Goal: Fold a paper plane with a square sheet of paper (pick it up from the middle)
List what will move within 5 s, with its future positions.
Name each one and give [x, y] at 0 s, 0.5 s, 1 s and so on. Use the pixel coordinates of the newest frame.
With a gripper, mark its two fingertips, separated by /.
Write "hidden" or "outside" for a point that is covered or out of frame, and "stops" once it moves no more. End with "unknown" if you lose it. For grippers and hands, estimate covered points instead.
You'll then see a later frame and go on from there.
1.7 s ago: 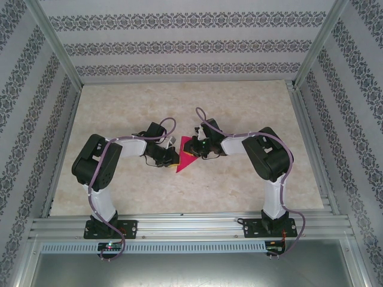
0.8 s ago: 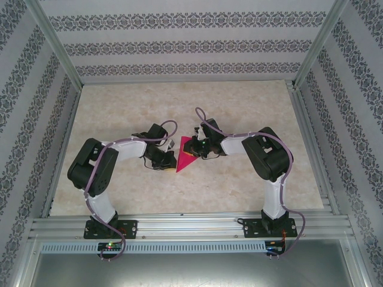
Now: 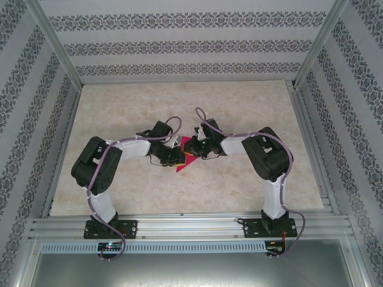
robot's left gripper: [184, 164]/[186, 164] [182, 167]/[184, 167] [179, 170]/[181, 170] [172, 177]/[174, 177] [182, 161]/[183, 160] [181, 162]/[182, 162] stops
robot's right gripper: [184, 151]/[185, 152] [183, 151]/[185, 152] [183, 151]/[185, 152] [183, 152]/[184, 153] [183, 151]/[185, 152] [183, 150]/[185, 152] [185, 149]/[186, 149] [185, 152]/[185, 152] [198, 140]/[198, 140] [195, 134]/[195, 134] [187, 150]/[188, 150]

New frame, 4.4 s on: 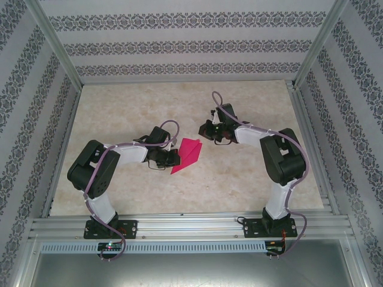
robot's left gripper: [179, 164]/[180, 164] [179, 165]/[180, 164] [181, 159]/[182, 159] [185, 162]/[186, 161] [181, 164]/[183, 164] [177, 170]/[178, 169] [173, 173]/[174, 173] [172, 166]/[173, 165] [176, 166]/[177, 165] [167, 174]/[169, 173] [174, 157]/[176, 156]
robot's right gripper: [199, 133]/[200, 134] [187, 150]/[187, 150] stops

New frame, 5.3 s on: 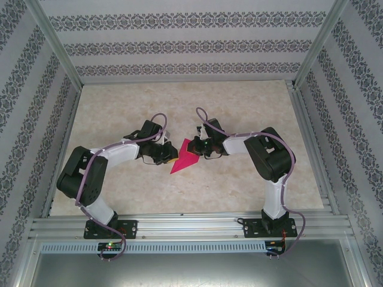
robot's left gripper: [177, 159]/[179, 158] [181, 162]/[183, 161] [178, 169]/[179, 168] [169, 173]/[171, 172] [179, 164]/[181, 164] stops
robot's right gripper: [188, 150]/[188, 151] [189, 150]/[189, 151] [189, 151]/[189, 151] [189, 151]/[189, 151] [188, 151]/[189, 151] [188, 150]/[189, 151] [183, 156]/[184, 156] [186, 154]/[186, 154] [196, 147]/[196, 148] [205, 138]/[206, 139] [196, 148]/[196, 148]

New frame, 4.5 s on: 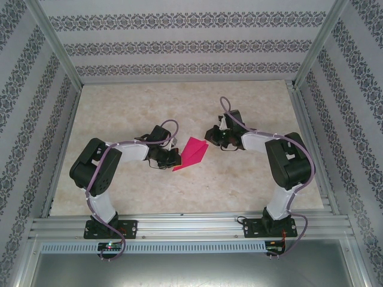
robot's left gripper: [181, 165]/[181, 165] [180, 166]/[181, 165] [186, 172]/[187, 172] [188, 169]/[189, 169] [183, 152]/[189, 151] [184, 155]/[190, 154] stops
robot's right gripper: [205, 138]/[206, 138] [196, 148]/[197, 148] [206, 140]/[207, 140] [212, 132]/[216, 134] [205, 153]/[211, 157] [204, 156]/[210, 160] [202, 156]/[207, 160] [199, 152]/[204, 156] [193, 144]/[198, 148] [193, 144]/[199, 147] [194, 148]/[197, 150]

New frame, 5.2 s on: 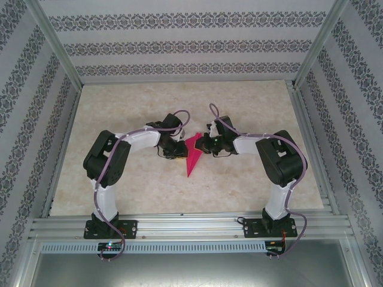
robot's left gripper: [183, 158]/[186, 157] [168, 143]/[172, 143] [142, 145]/[149, 142] [134, 146]/[143, 141] [144, 152]/[154, 147] [151, 150]/[161, 146] [154, 148]/[164, 144] [159, 153]/[169, 149] [163, 154]/[172, 150] [167, 151]/[176, 146] [156, 142]/[169, 136]
robot's right gripper: [194, 147]/[195, 147] [212, 130]/[213, 130] [200, 145]/[203, 144] [172, 151]/[180, 148] [186, 144]/[189, 146] [187, 142]/[191, 144] [186, 140]/[190, 142] [188, 146]/[190, 147] [193, 147]/[195, 149] [197, 138]/[201, 140] [205, 132]/[223, 135]

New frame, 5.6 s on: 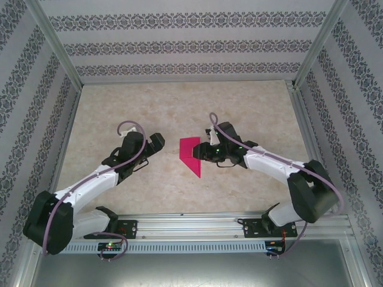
robot's left gripper: [144, 148]/[160, 138] [156, 150]/[172, 141] [164, 152]/[180, 143] [175, 151]/[187, 143] [181, 152]/[191, 145] [185, 151]/[192, 145] [188, 147]/[188, 147] [186, 144]/[187, 144] [186, 144]/[186, 144] [186, 145]/[186, 145] [181, 146]/[183, 144]
robot's right gripper: [193, 154]/[200, 155] [189, 157]/[193, 158] [197, 160]/[200, 161] [198, 159]/[200, 161] [198, 159]/[200, 161] [198, 159]/[200, 161] [200, 150]/[205, 153] [185, 168]/[194, 161] [190, 163]/[195, 158] [191, 160]/[194, 158] [191, 159]/[192, 159]

